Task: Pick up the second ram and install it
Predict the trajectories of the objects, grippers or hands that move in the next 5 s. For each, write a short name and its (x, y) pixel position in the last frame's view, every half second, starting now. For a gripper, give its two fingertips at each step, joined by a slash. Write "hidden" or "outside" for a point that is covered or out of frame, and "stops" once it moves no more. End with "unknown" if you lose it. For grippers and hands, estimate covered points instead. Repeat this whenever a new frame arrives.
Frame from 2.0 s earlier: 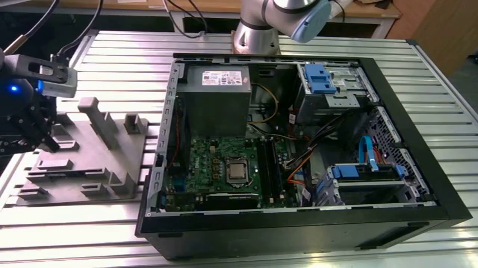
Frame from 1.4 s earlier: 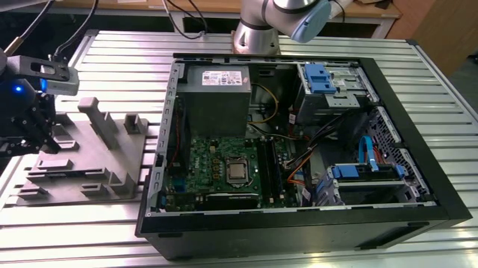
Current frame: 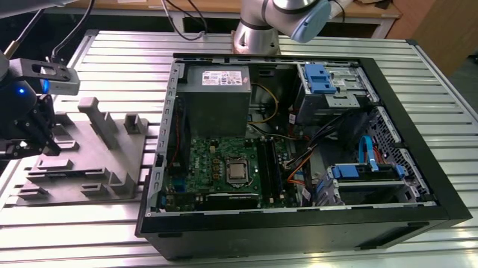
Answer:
gripper: (55, 153)/(55, 153) (55, 155)/(55, 155) (55, 156)/(55, 156) (55, 157)/(55, 157) (55, 157)/(55, 157) (54, 157)/(54, 157) (54, 159)/(54, 159) (56, 161)/(56, 161) (56, 161)/(56, 161) stops

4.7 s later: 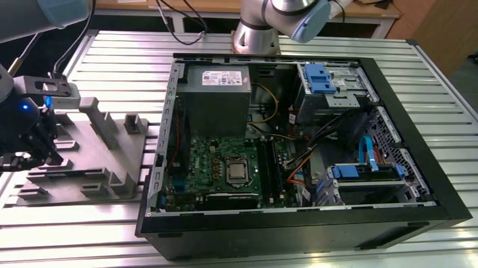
gripper: (57, 163)/(57, 163) (57, 165)/(57, 166) (59, 167)/(58, 167) (59, 168)/(59, 168) (60, 168)/(60, 169) (61, 169)/(61, 169) (61, 169)/(61, 169) (62, 166)/(60, 173) (64, 164)/(59, 176) (66, 165)/(61, 177) (67, 166)/(62, 178)

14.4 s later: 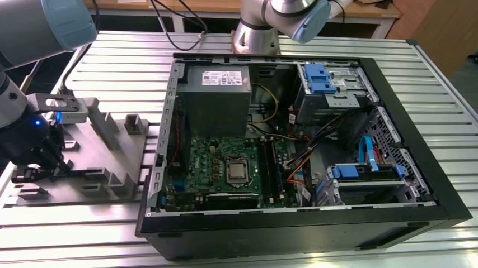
dark RAM stick: (66, 174) (66, 174) (66, 174) (66, 174) (65, 172) (63, 171) (61, 169) (59, 167) (58, 165) (56, 163) (54, 160)
gripper: (65, 172)/(65, 173) (64, 172)/(64, 172) (64, 172)/(64, 172) (64, 171)/(64, 172) (64, 171)/(64, 172) (63, 170)/(62, 171) (61, 168)/(60, 169) (58, 166)/(57, 166) (54, 162)/(54, 163) (51, 159)/(51, 160) (48, 156)/(48, 156)

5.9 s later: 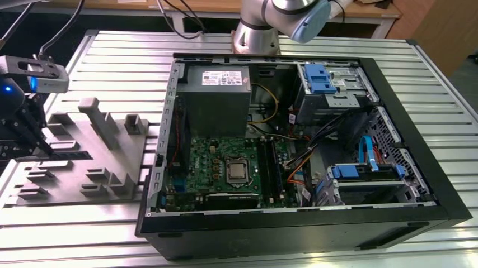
dark RAM stick: (52, 156) (48, 152) (44, 149) (40, 145) (37, 141) (31, 136) (25, 130) (19, 124) (14, 117) (10, 113) (6, 108)
gripper: (47, 154)/(47, 155) (45, 153)/(45, 153) (42, 149)/(41, 150) (37, 145)/(37, 145) (31, 139)/(31, 140) (25, 133)/(25, 134) (19, 127)/(19, 128) (12, 120)/(12, 121) (7, 114)/(7, 115) (3, 110)/(3, 110) outside

